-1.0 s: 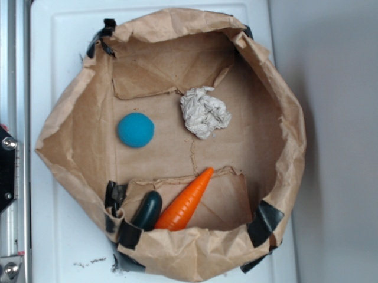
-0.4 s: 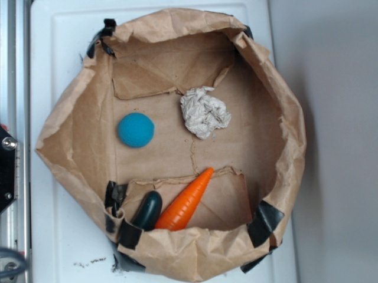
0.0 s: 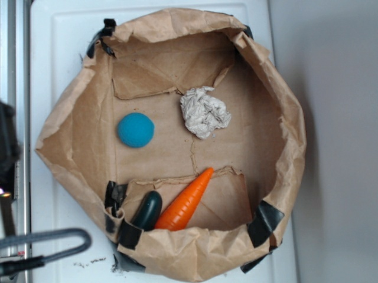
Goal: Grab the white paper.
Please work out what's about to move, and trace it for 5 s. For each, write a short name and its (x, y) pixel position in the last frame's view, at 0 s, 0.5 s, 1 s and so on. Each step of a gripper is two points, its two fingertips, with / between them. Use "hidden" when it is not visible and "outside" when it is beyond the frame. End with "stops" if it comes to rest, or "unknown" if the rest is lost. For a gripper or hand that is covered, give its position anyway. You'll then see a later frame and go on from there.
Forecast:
black robot gripper: outside (75, 195)/(75, 73) (198, 165)/(201, 56) (223, 158)/(224, 62) (223, 158)/(224, 62) (200, 157)/(202, 66) (200, 150)/(204, 69) (216, 149)/(219, 71) (227, 152)/(228, 75) (221, 153)/(223, 79) (221, 148)/(223, 85)

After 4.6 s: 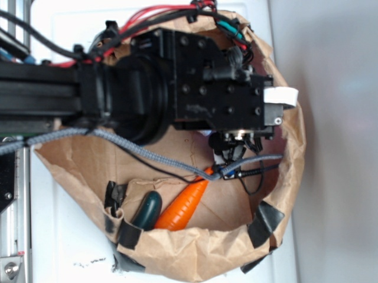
crumpled white paper: (210, 111) hidden hidden hidden (196, 110) (196, 108) (196, 108) (196, 109) (194, 112) (193, 114) (196, 110)
black robot gripper: (220, 153)/(222, 80) (221, 146)/(223, 86) (221, 139)/(224, 92) (223, 122)/(224, 106) (221, 115)/(222, 102) (216, 113)/(218, 91) (207, 143)/(213, 72) (211, 144)/(218, 73) (198, 152)/(209, 79) (189, 158)/(202, 83) (198, 152)/(207, 78)

